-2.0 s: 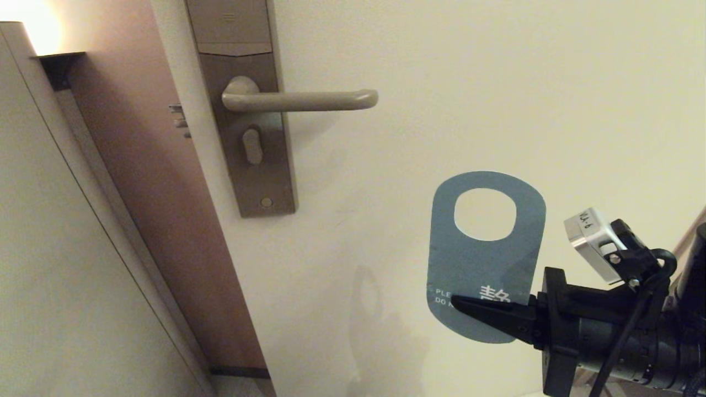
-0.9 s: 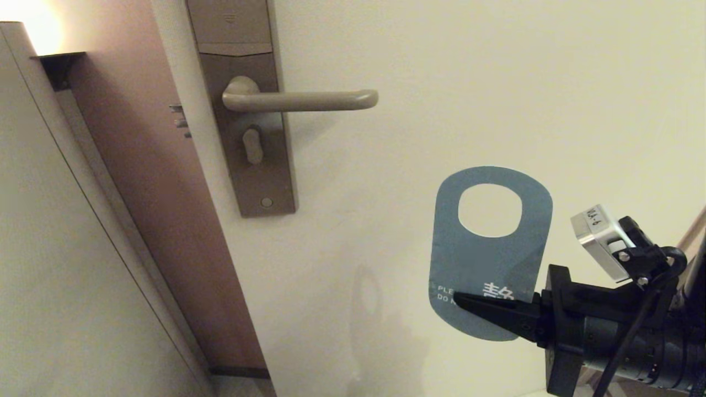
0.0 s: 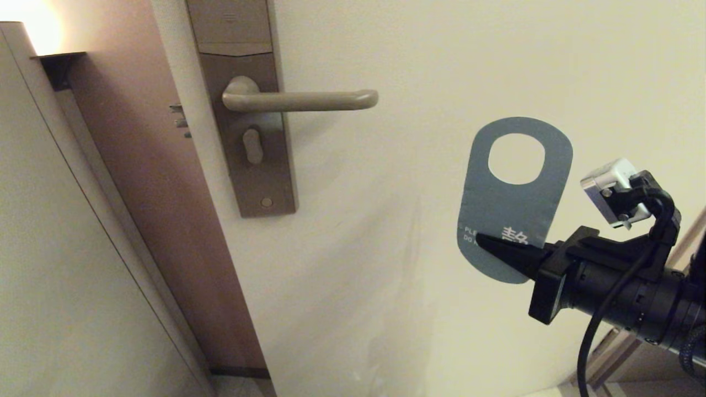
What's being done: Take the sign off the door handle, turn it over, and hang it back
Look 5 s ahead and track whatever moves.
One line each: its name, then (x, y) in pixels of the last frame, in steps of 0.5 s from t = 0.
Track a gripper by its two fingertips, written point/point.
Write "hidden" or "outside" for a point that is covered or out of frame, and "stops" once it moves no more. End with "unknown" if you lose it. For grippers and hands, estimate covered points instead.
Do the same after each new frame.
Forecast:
double-sided door hanger sign: (514, 200) (535, 203) (535, 189) (512, 164) (479, 137) (443, 131) (412, 127) (388, 131) (369, 135) (350, 139) (332, 146)
robot's right gripper: (479, 231)/(480, 230) (501, 236)/(503, 235) (506, 232)/(508, 230) (493, 212)/(495, 211) (463, 185)/(465, 184) (422, 181)/(424, 181) (389, 172)/(391, 171) (376, 176)/(379, 176) (359, 182)/(361, 181) (353, 173)/(355, 172) (334, 186)/(337, 185)

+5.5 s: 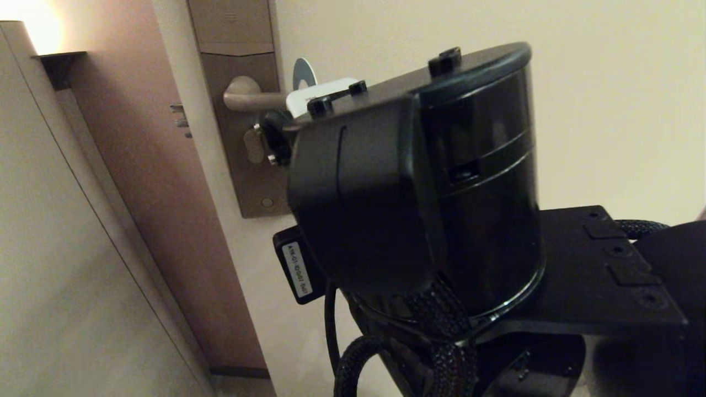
double-sided door hanger sign: (312, 153) (314, 162) (320, 162) (323, 162) (325, 162) (324, 162) (330, 157) (331, 158) (332, 160) (329, 162) (320, 162)
robot's right gripper: (316, 199)/(319, 198) (282, 211)/(341, 192) (277, 215)/(364, 186) (281, 227)/(382, 187) (304, 229)/(400, 194) (320, 223)/(410, 193) (354, 209)/(377, 202) (365, 207)/(366, 207) (375, 212)/(377, 211) (355, 183)/(356, 183) (324, 160)/(326, 160)

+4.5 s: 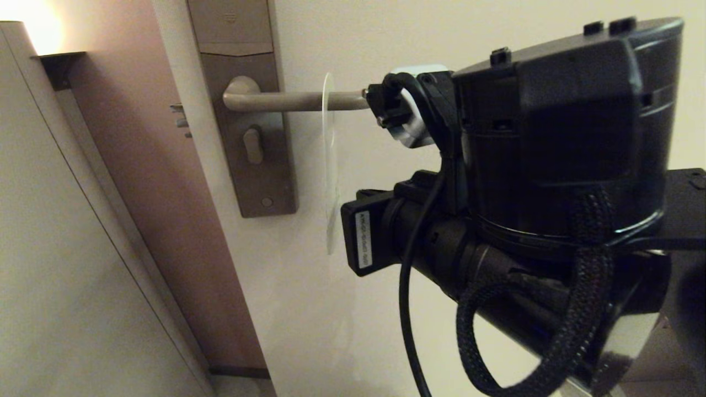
double-sided door hanger sign: (330, 162) (321, 162) (316, 162) (283, 161) (249, 158) (244, 158) stops
robot's right gripper: (358, 186)/(360, 186) (325, 159)/(327, 159) (313, 164)/(315, 164) (274, 161)/(276, 161) (243, 149)/(245, 149) (229, 151)/(232, 151) (223, 152)/(225, 152) (228, 168)/(230, 168) (244, 191)/(245, 191) (281, 210)/(283, 210) (351, 203)/(352, 202)

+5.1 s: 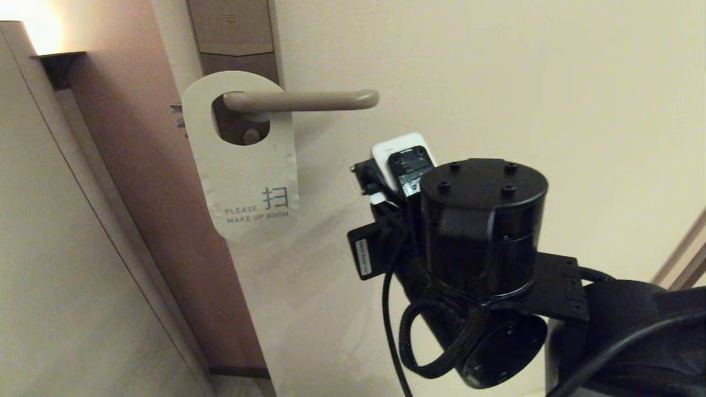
robot's right gripper: (373, 198)/(374, 197) (449, 195)/(450, 195) (518, 207)/(520, 207) (590, 222)/(592, 221) (662, 249)/(664, 249) (687, 311)/(689, 311) (692, 382)/(693, 382) outside outside stops

